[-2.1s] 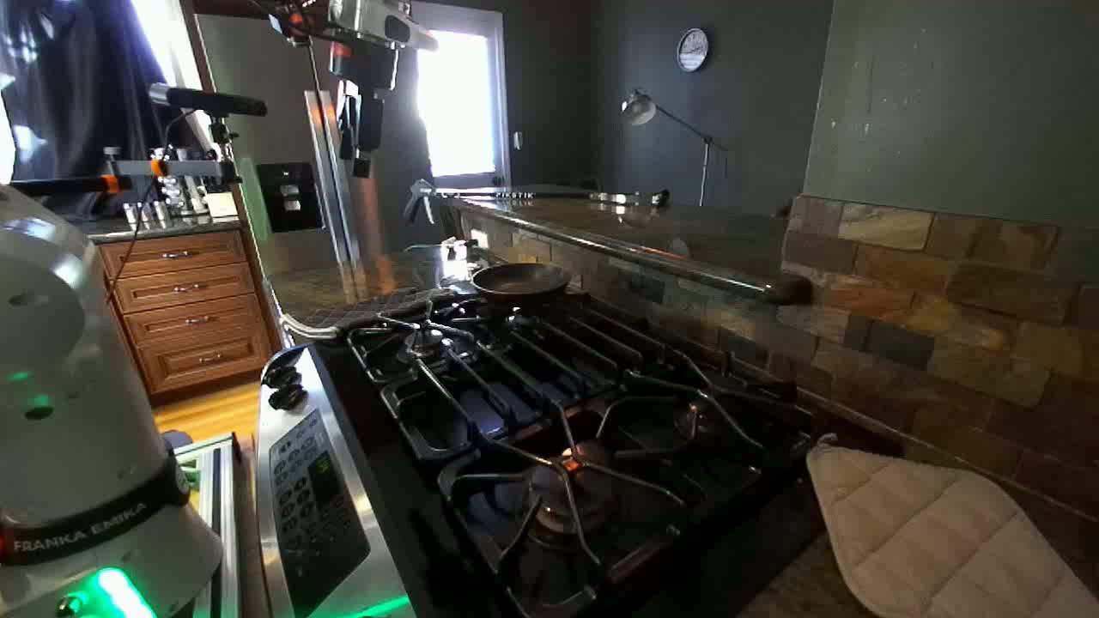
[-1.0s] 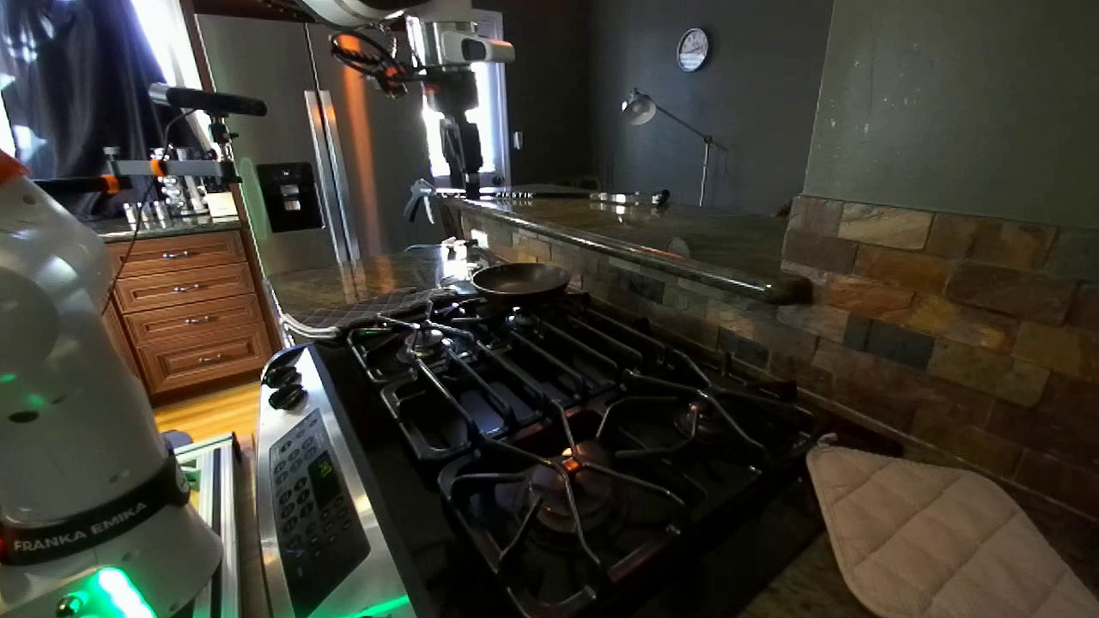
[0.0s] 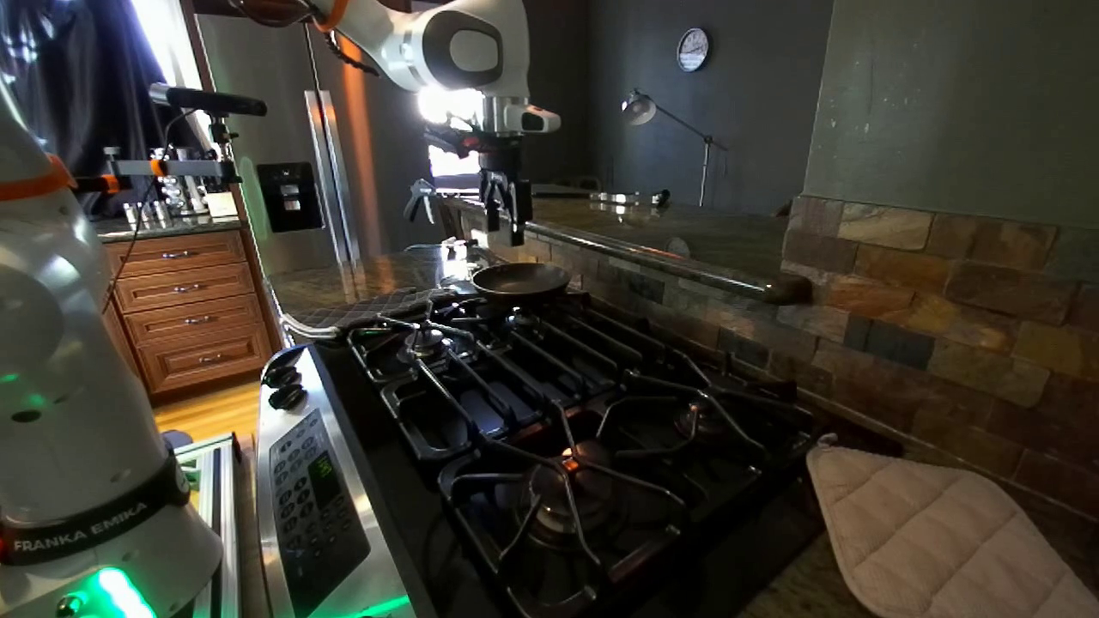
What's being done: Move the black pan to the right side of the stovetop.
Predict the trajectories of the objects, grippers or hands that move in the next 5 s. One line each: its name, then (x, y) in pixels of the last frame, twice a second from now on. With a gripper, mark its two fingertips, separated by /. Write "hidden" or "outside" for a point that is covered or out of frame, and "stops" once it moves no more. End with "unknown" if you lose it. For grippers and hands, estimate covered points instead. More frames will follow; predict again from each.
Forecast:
gripper: (518, 245)/(496, 232) (541, 274)/(515, 262) (553, 291)/(524, 279) (556, 300)/(527, 286) (546, 302)/(534, 295) (544, 301)/(536, 297) (544, 298)/(541, 296) (546, 296)/(543, 294) (561, 299)/(559, 297) (565, 299)/(563, 297) (573, 303)/(571, 301)

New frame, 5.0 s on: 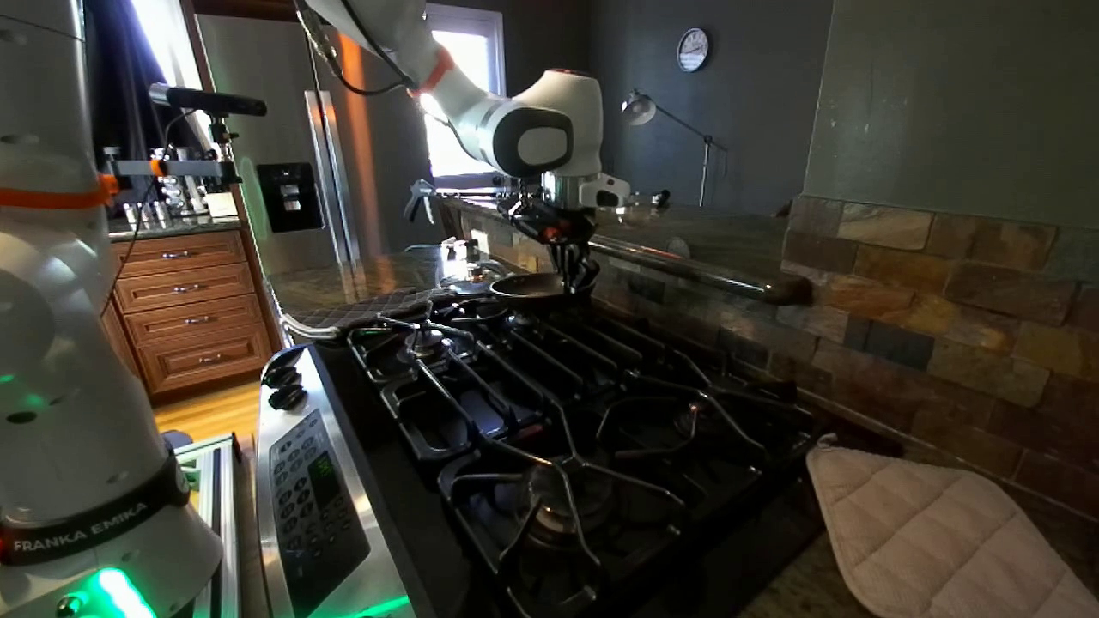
black frying pan: (539, 290) (556, 297) (570, 305) (582, 310) (587, 311) (601, 320) (619, 333) (634, 344) (643, 348) (662, 359) (678, 368)
gripper: (573, 303)/(571, 301) (593, 313)/(591, 311) (602, 321)/(600, 319) (621, 330)/(619, 328) (622, 328)/(620, 326) (641, 341)/(639, 338) (662, 359)/(659, 357) (678, 371)/(675, 368) (695, 375)/(691, 371) (717, 390)/(713, 387) (738, 406)/(734, 403)

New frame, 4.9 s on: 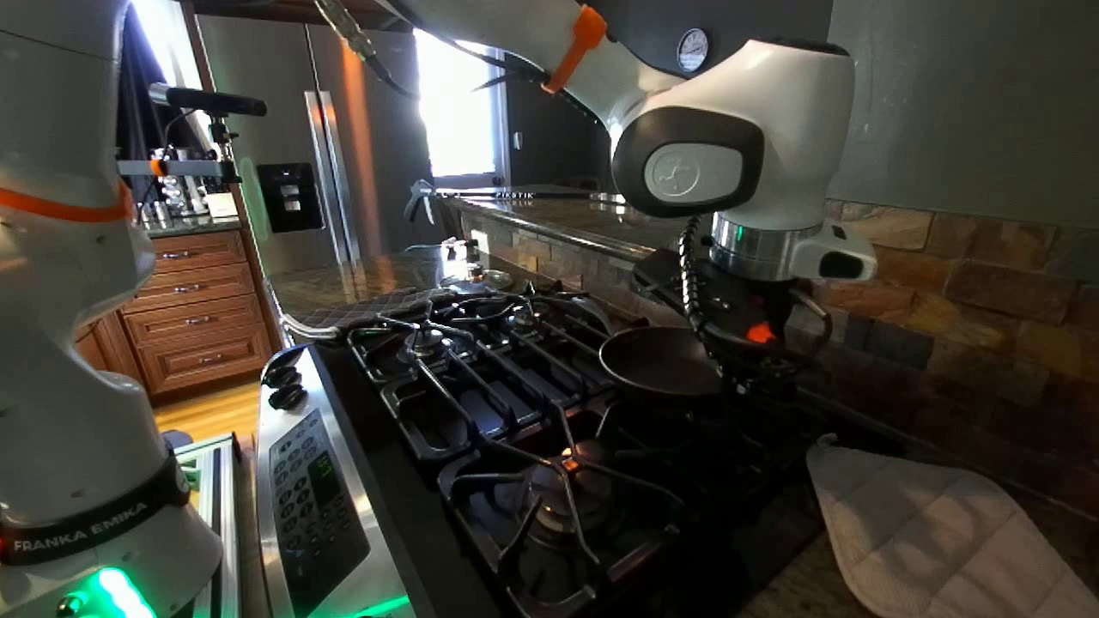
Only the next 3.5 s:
black frying pan: (677, 367) (691, 374) stops
gripper: (734, 404)/(730, 400) (752, 415)/(747, 411) (760, 449)/(733, 424) (794, 452)/(734, 402) (802, 398)/(735, 355) (785, 321)/(715, 294) (750, 284)/(686, 267) (739, 278)/(676, 262)

